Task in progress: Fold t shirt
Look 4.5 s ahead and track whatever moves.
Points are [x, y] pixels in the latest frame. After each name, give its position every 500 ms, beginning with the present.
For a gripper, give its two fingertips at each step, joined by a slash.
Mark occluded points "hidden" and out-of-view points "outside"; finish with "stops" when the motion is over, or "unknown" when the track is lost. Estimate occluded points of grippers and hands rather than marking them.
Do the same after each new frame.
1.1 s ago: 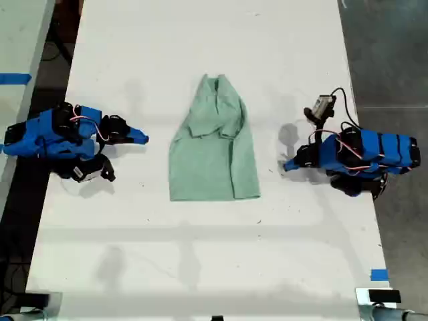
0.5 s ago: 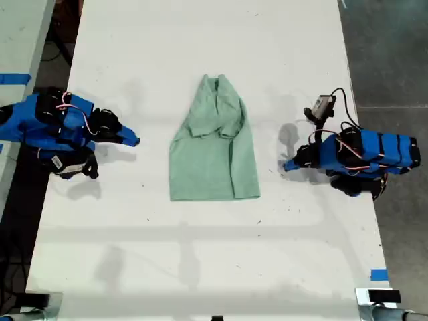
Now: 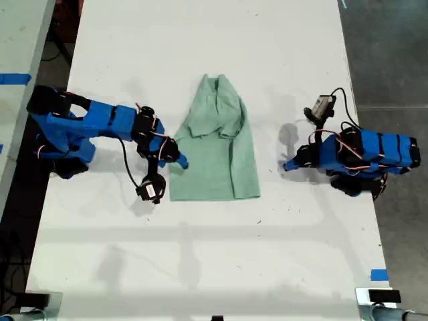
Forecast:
robot's left gripper: [171, 166]/[185, 168] [173, 170]/[182, 170] [172, 168]/[173, 168] [191, 161]/[191, 161] [213, 169]/[216, 169] [212, 161]/[218, 162] [159, 118]/[159, 118] [151, 141]/[151, 141] stops

